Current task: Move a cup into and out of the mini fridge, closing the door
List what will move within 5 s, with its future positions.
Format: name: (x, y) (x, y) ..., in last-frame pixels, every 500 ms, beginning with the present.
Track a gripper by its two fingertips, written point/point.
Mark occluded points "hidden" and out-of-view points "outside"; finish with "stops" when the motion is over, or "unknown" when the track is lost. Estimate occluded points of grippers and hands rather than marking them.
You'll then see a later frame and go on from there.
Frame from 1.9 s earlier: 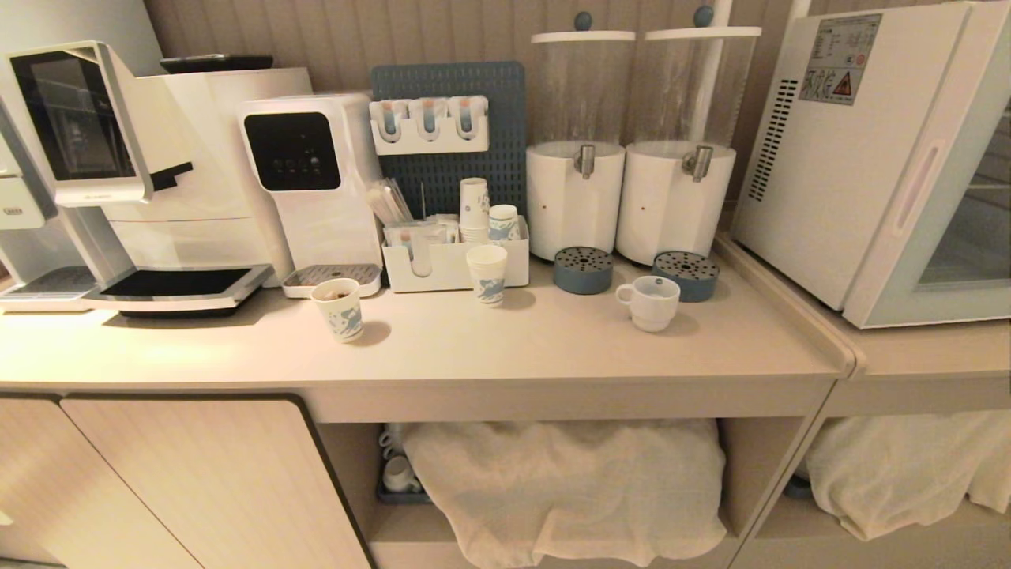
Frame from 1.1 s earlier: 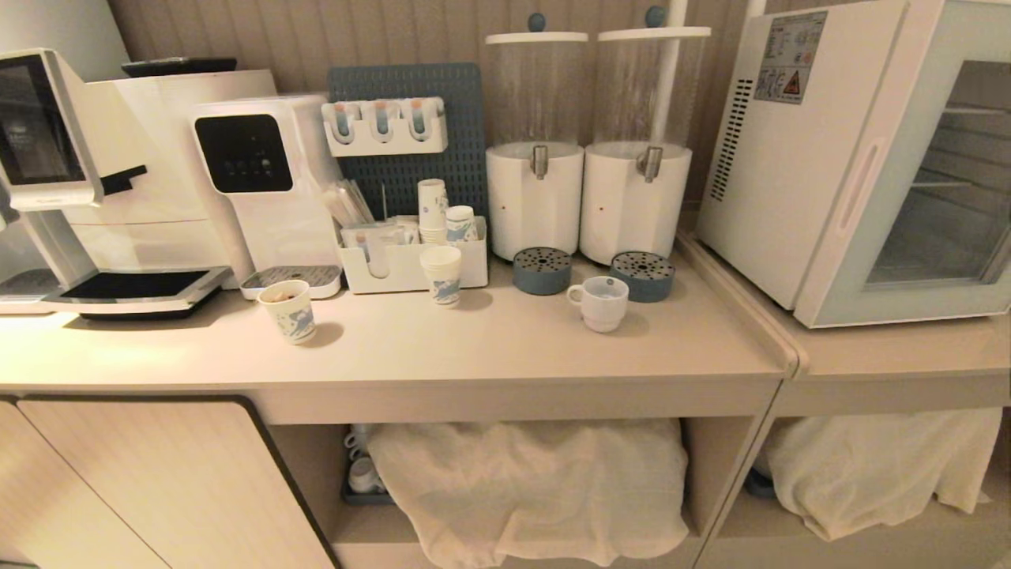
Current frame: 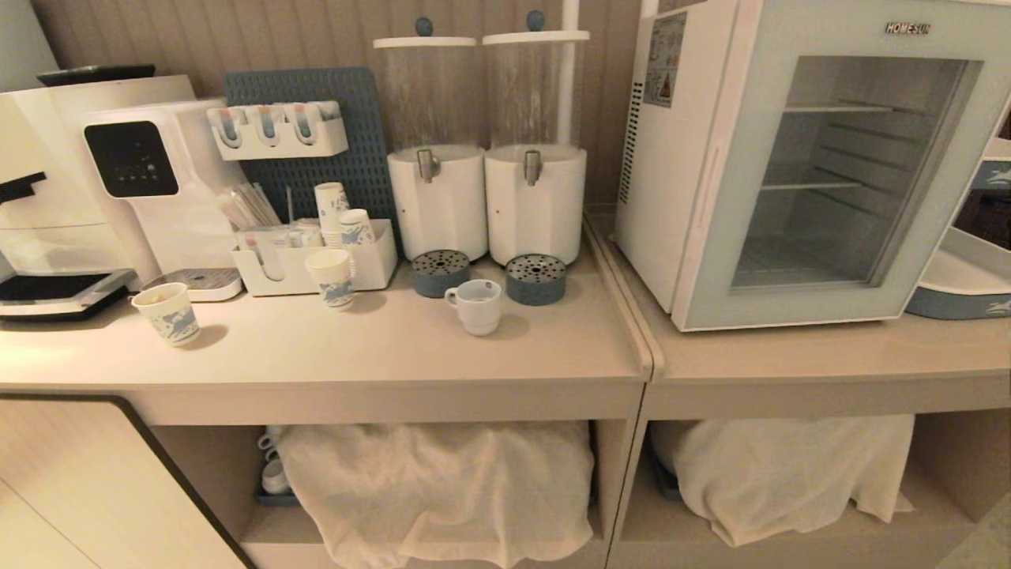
white ceramic mug: (477, 307) (418, 308) (361, 309) (305, 310) (258, 311) stops
glass mini fridge door: (839, 169) (778, 169) (710, 170) (637, 171) (576, 172) (565, 171) stops
robot's left gripper: outside outside outside outside outside outside outside outside outside (95, 401)/(98, 402) (242, 274)/(243, 274)

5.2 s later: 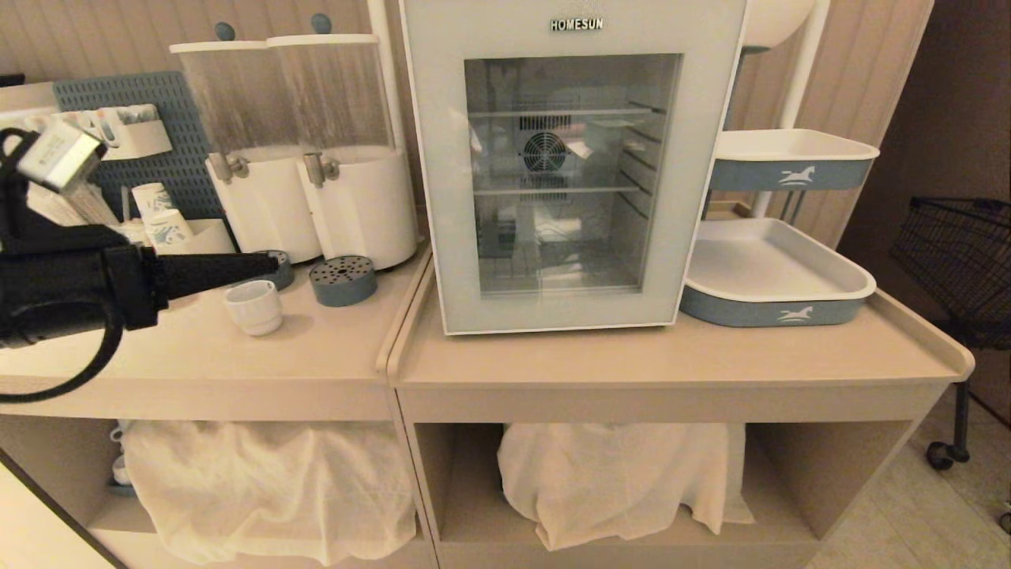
glass mini fridge door: (567, 171) (567, 171) (567, 171) (567, 171) (567, 171) (568, 171) (569, 175) (574, 181) (601, 199) (689, 224) (800, 245)
robot's left gripper: (266, 254)/(274, 256) (339, 235)/(342, 257) (383, 212)/(390, 239) (409, 209)/(433, 233) (432, 222)/(456, 248) (433, 222)/(457, 248) (436, 224)/(459, 253) (436, 222)/(458, 252) (467, 255)/(488, 305) (544, 335)/(578, 474) (496, 361)/(546, 522)

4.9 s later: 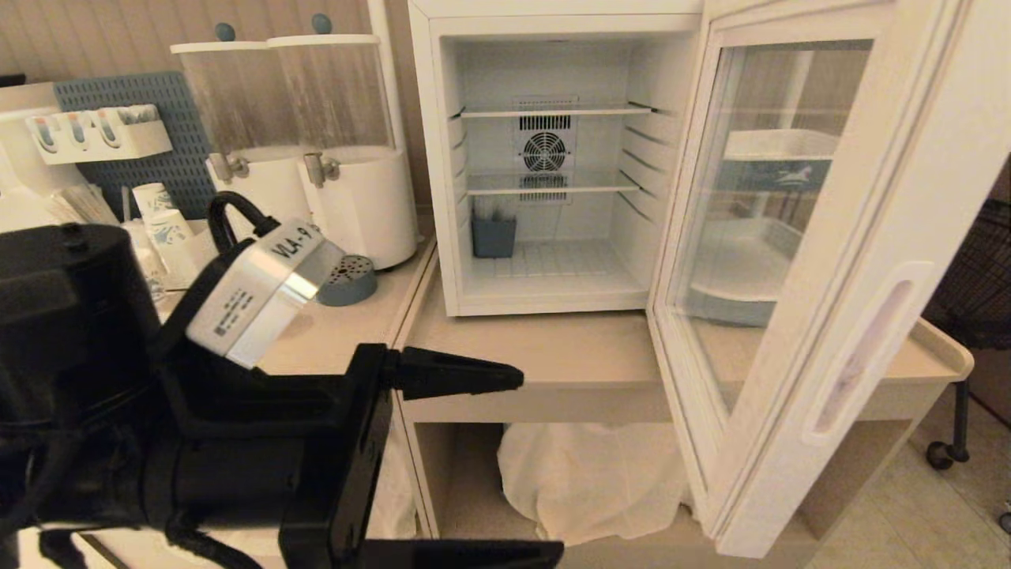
white ceramic mug: hidden (259, 305) (272, 297) (272, 297) (272, 297) (272, 297) (272, 297) (272, 297) (272, 297) (272, 297) (298, 296)
glass mini fridge door: (795, 245) (815, 241) (812, 234) (812, 234) (812, 234) (812, 234) (812, 234) (812, 234) (812, 234) (813, 234) (845, 231)
robot's left gripper: (515, 367)/(559, 541) (278, 332)/(325, 449) (40, 390)/(94, 406) outside outside outside outside outside stops

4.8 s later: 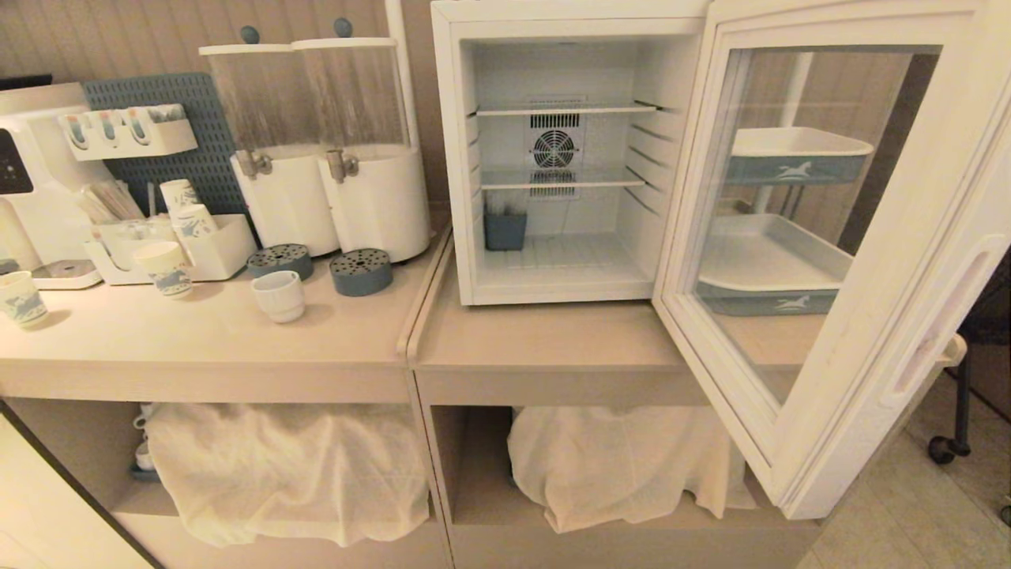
white ceramic mug: (278, 296) (327, 296) (379, 294) (434, 293) (489, 291) (543, 289) (596, 288) (618, 288) stops
glass mini fridge door: (818, 232) (884, 230) (935, 223) (968, 216) (991, 217) (992, 250) (996, 275) stops
robot's right gripper: outside outside outside outside outside outside outside outside outside outside (1009, 306)/outside

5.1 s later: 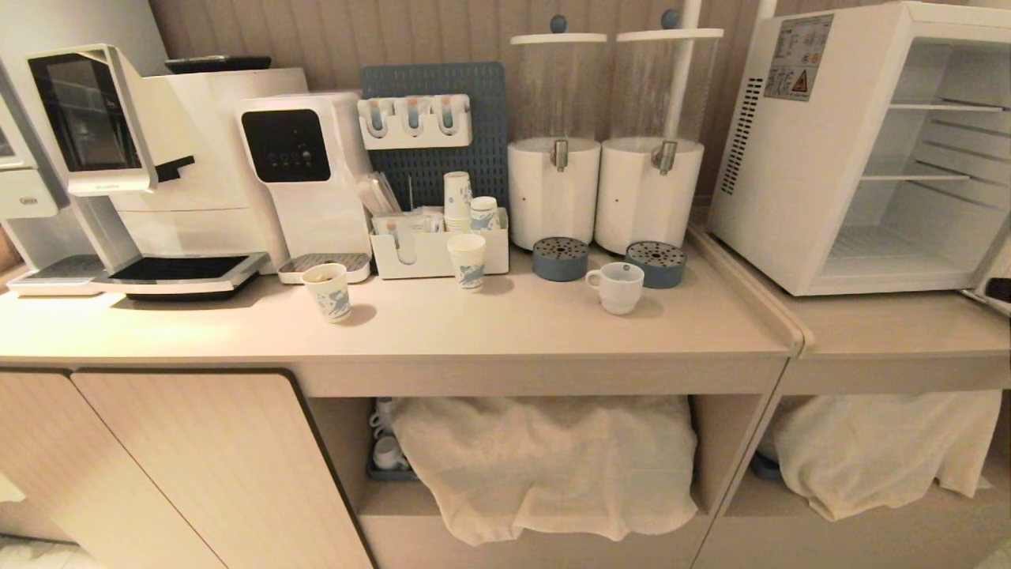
robot's right gripper: (970, 302)/(971, 302) (808, 304)/(810, 303) (714, 304)/(716, 304) (664, 336)/(666, 336) (634, 342)/(661, 334) (618, 335)/(660, 325) (612, 317)/(660, 307) (604, 316)/(653, 306) (609, 304)/(660, 294) (605, 305)/(657, 294) (600, 297)/(652, 287)

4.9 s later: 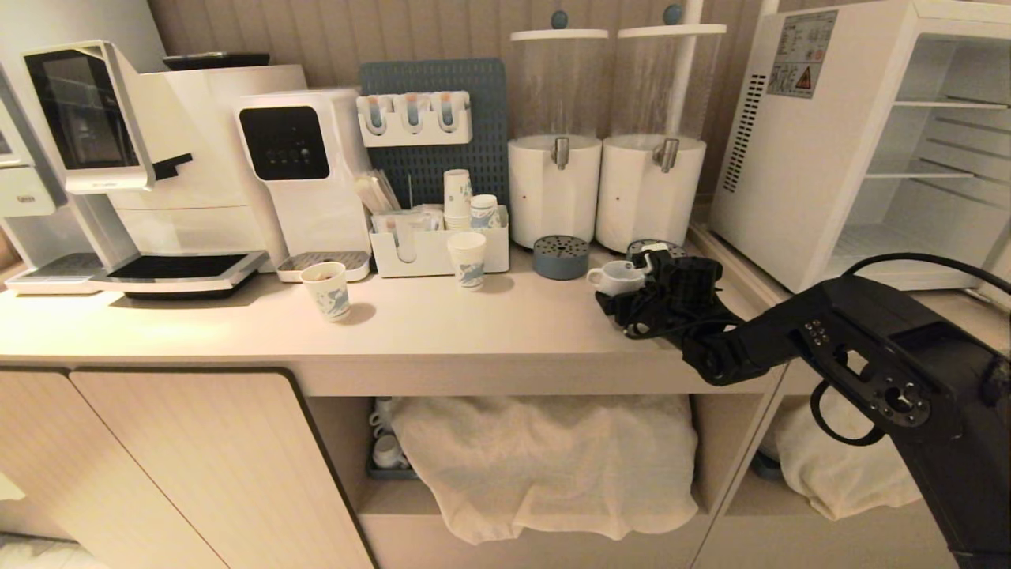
white ceramic mug: (618, 288) (618, 288) (621, 286) (627, 285) (633, 283) (672, 262) (717, 239) (863, 215) (980, 204) hidden hidden
robot's right gripper: (601, 298)/(652, 288) (597, 294)/(648, 284) (596, 296)/(646, 286) (602, 293)/(640, 286) (610, 294)/(648, 287) (633, 282)/(675, 274) (684, 251)/(736, 245) (787, 226)/(859, 228) (918, 231)/outside outside outside

